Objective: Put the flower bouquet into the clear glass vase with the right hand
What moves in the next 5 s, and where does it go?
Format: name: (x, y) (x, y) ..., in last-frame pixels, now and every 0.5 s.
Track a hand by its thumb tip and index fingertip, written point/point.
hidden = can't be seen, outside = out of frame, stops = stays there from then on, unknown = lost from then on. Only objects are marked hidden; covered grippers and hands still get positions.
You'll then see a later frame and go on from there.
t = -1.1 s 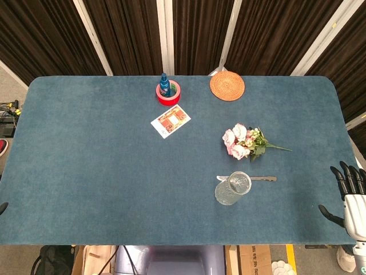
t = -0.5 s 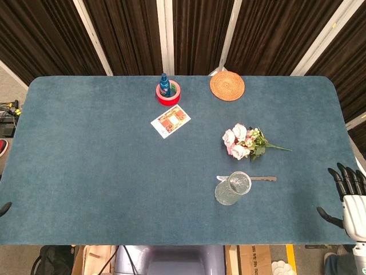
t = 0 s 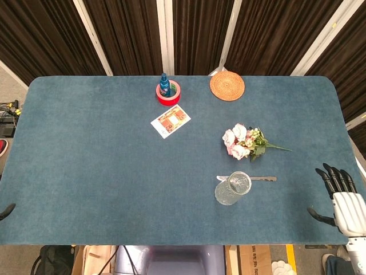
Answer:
pink flower bouquet: (247, 143) (247, 143) (247, 143) (247, 142) (245, 140) (246, 142) (248, 130) (250, 109) (274, 97) (271, 121) (257, 131)
left robot hand: (15, 205)/(2, 169) (13, 203)/(1, 168) (7, 202)/(0, 168) (3, 201)/(0, 167) (4, 199)/(0, 166) (7, 200)/(0, 166) (10, 201)/(0, 166) (14, 201)/(1, 166) (13, 201)/(0, 166) stops
right robot hand: (308, 208)/(316, 169) (291, 187)/(297, 146) (265, 170)/(265, 132) (250, 162)/(250, 127) (241, 156)/(239, 123) (246, 152)/(241, 125) (251, 139)/(249, 118) (257, 119)/(261, 103) (277, 115)/(280, 99) (273, 140)/(277, 121) (261, 151)/(264, 132)

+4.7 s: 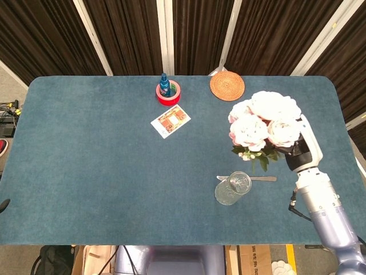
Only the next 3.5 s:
pink flower bouquet: (264, 127) (253, 134) (250, 137) (246, 149) (241, 161) (245, 172) (252, 174) (252, 172)
left robot hand: (9, 199)/(0, 165) (11, 199)/(0, 165) (11, 199)/(0, 164) (12, 198)/(0, 164) (12, 199)/(0, 165) (14, 200)/(1, 165) stops
right robot hand: (268, 148)/(271, 129) (257, 152)/(260, 135) (254, 153)/(256, 137) (251, 163)/(253, 147) (247, 173)/(246, 146) (250, 184)/(248, 139) (276, 194)/(281, 149) (302, 200)/(313, 159)

